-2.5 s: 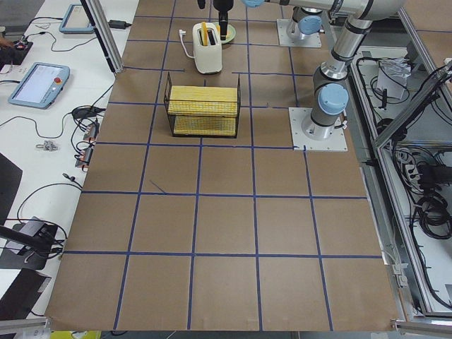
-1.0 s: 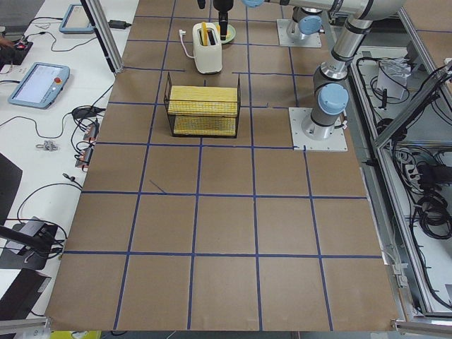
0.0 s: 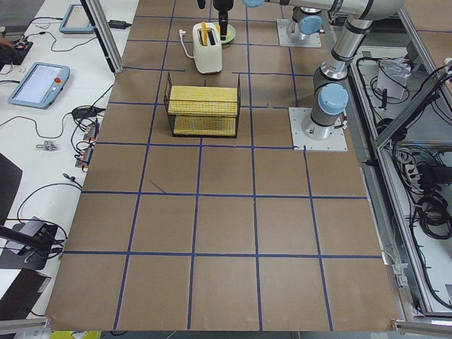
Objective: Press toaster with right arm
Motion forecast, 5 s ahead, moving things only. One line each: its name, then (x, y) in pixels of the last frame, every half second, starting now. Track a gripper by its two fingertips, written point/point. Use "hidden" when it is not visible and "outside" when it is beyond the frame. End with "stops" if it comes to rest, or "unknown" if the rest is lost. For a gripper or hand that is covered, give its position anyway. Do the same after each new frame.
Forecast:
left gripper: (201, 8)/(203, 8) (200, 9)/(203, 9) (199, 13)/(202, 13) (198, 18)/(201, 18) (198, 21)/(202, 21) (199, 25)/(202, 25) (199, 28)/(202, 28) (200, 30)/(203, 30) stops

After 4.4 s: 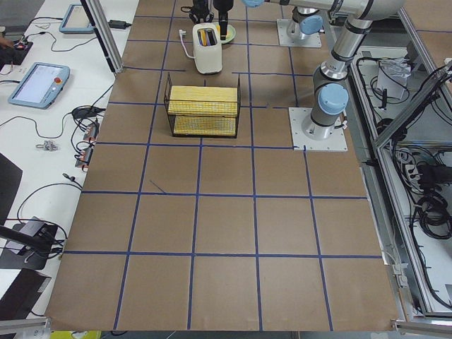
left gripper: (200, 31)/(203, 31) (200, 32)/(203, 32) (199, 30)/(203, 30) (198, 24)/(204, 24) (199, 15)/(204, 15) (201, 8)/(203, 8) stops

